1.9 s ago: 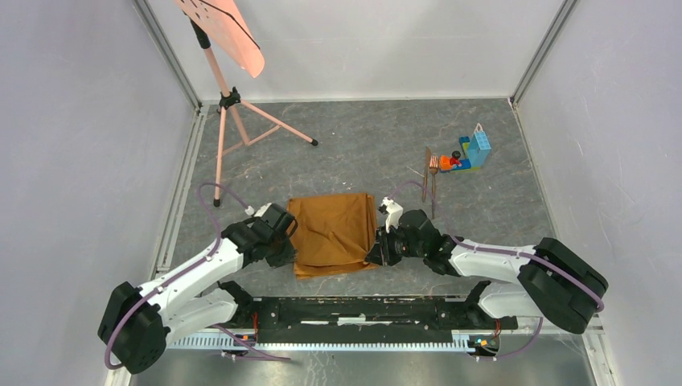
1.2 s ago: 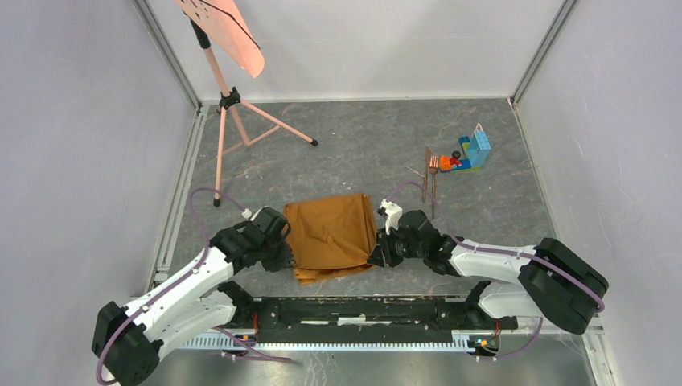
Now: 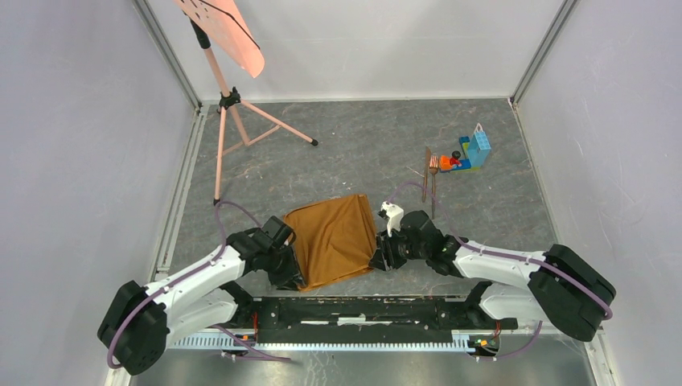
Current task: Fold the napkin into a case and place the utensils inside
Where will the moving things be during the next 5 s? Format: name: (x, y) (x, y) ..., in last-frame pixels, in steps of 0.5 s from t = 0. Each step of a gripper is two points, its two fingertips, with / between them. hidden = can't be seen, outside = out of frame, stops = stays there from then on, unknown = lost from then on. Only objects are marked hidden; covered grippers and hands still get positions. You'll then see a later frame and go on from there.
robot's left gripper: (299, 288)/(306, 284) (294, 253)/(306, 247) (277, 232)/(289, 224) (281, 229)/(288, 225) (283, 225)/(288, 222) (279, 222)/(289, 215) (281, 218)/(288, 213) (278, 215)/(280, 213) (275, 215)/(280, 212) (287, 221)/(300, 215) (287, 228)/(301, 222)
robot's right gripper: (369, 264)/(376, 259) (373, 265)/(376, 263) (369, 259)/(380, 248) (358, 204)/(367, 199) (353, 199)/(361, 195) (352, 197)/(355, 196) (353, 196)/(353, 196) (355, 191)/(355, 191) (354, 189)/(358, 188) (371, 216)/(386, 208) (380, 252)/(383, 250)

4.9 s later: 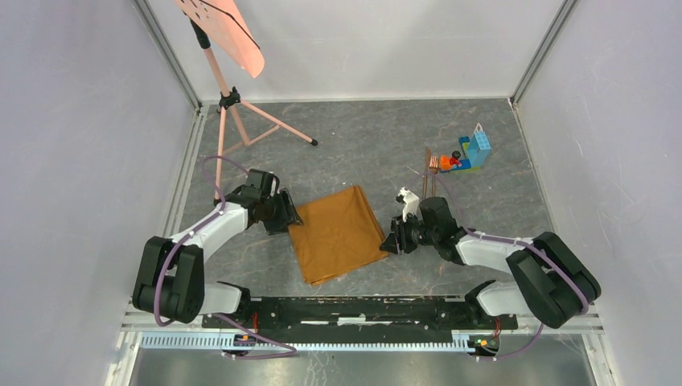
robot's left gripper: (289, 229)/(302, 223) (313, 231)/(329, 229) (370, 260)/(382, 261) (377, 262)/(383, 262) (377, 264)/(379, 264) (377, 261)/(377, 261) (387, 255)/(387, 255) (381, 260)/(381, 260) (363, 250)/(381, 253) (300, 218)/(313, 213) (298, 214)/(303, 211)
robot's right gripper: (380, 247)/(385, 244) (378, 255)/(388, 249) (384, 263)/(389, 259) (384, 264)/(387, 262) (384, 265)/(386, 263) (384, 265)/(384, 265) (385, 267)/(385, 267) (387, 268)/(387, 268) (386, 264)/(389, 261) (383, 260)/(392, 251) (381, 259)/(385, 255)

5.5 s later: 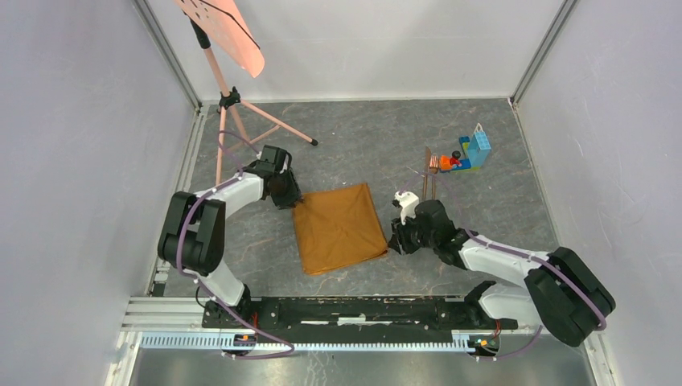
robot's left gripper: (296, 205)/(304, 201) (299, 206)/(311, 200) (290, 204)/(305, 198) (259, 215)/(279, 205) (253, 219)/(273, 208) (251, 222)/(272, 209) (257, 224)/(280, 211) (292, 232)/(308, 212) (307, 219)/(316, 204) (302, 216)/(310, 204) (300, 220)/(309, 208)
robot's right gripper: (388, 244)/(394, 240) (376, 250)/(378, 247) (387, 242)/(397, 235) (340, 269)/(351, 246) (330, 278)/(340, 260) (332, 280)/(340, 267) (334, 269)/(334, 269) (340, 257)/(340, 257) stops

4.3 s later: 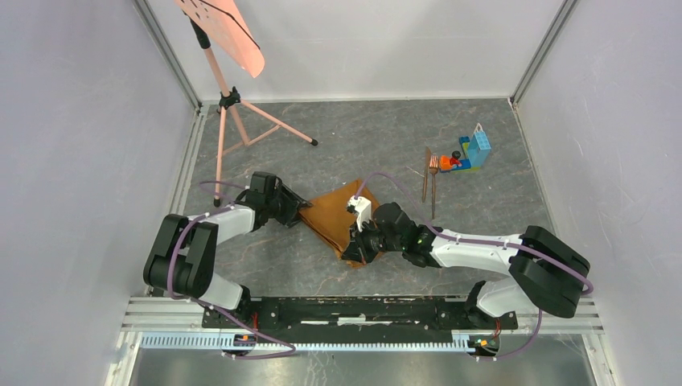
orange-brown cloth napkin: (344, 221) (344, 221) (343, 222) (338, 231) (338, 237) (340, 238) stops
robot's left gripper: (304, 216)/(311, 205) (298, 222)/(308, 208) (302, 215)/(306, 210) (293, 220)/(293, 220) (293, 216)/(293, 216) (302, 213)/(302, 213) (308, 211)/(308, 211) (300, 215)/(300, 215) (303, 214)/(304, 213) (302, 206)/(315, 201) (288, 223)/(303, 216)
robot's right gripper: (342, 256)/(342, 256) (342, 256)/(342, 256) (342, 257)/(342, 257) (335, 277)/(335, 277) (344, 273)/(344, 273) (353, 268)/(353, 268) (356, 267)/(356, 267) (345, 274)/(345, 274) (347, 274)/(347, 274) (350, 277)/(350, 277) (351, 276)/(355, 272)

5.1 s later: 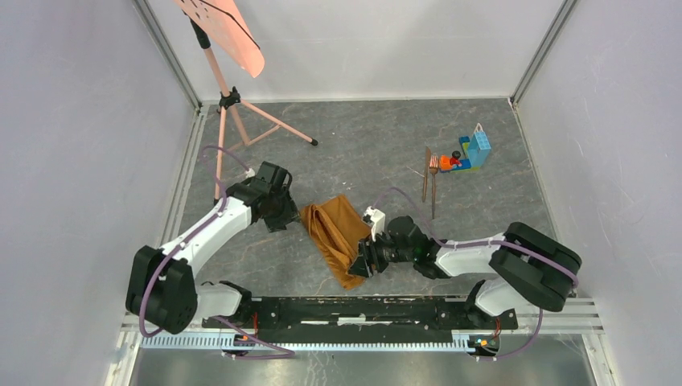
robot's left gripper: (287, 226)/(299, 220) (293, 227)/(303, 221) (304, 220)/(309, 217) (306, 221)/(310, 218) (305, 217)/(308, 215) (312, 217)/(313, 216) (308, 214)/(313, 210) (296, 226)/(298, 224) (297, 226)/(297, 225) (297, 225)/(297, 225) (301, 215)/(301, 215)
robot's right gripper: (349, 271)/(357, 262) (338, 241)/(352, 226) (329, 220)/(340, 212) (325, 212)/(328, 210) (320, 208)/(320, 208) (322, 212)/(332, 206) (322, 211)/(333, 202) (316, 212)/(322, 207) (311, 212)/(311, 212) stops

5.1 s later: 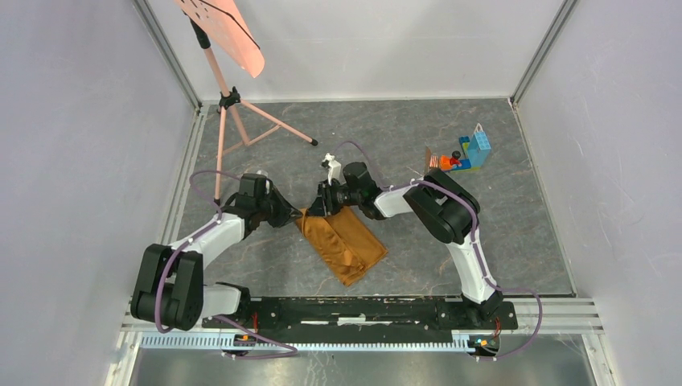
robot's left gripper: (301, 214)/(301, 214) (301, 211)/(301, 211) (307, 205)/(307, 205) (315, 205)/(315, 205) (313, 205)/(313, 205) (314, 205)/(314, 205) (310, 195)/(312, 194) (313, 206)/(313, 206) (308, 195)/(317, 189) (296, 218)/(307, 212) (299, 207)/(305, 203)
robot's right gripper: (307, 214)/(310, 212) (310, 205)/(321, 198) (321, 212)/(329, 206) (335, 235)/(343, 227) (323, 259)/(328, 252) (334, 278)/(338, 270) (334, 278)/(339, 269) (331, 284)/(335, 279) (348, 247)/(360, 234) (372, 238)/(378, 234) (363, 262)/(366, 260)

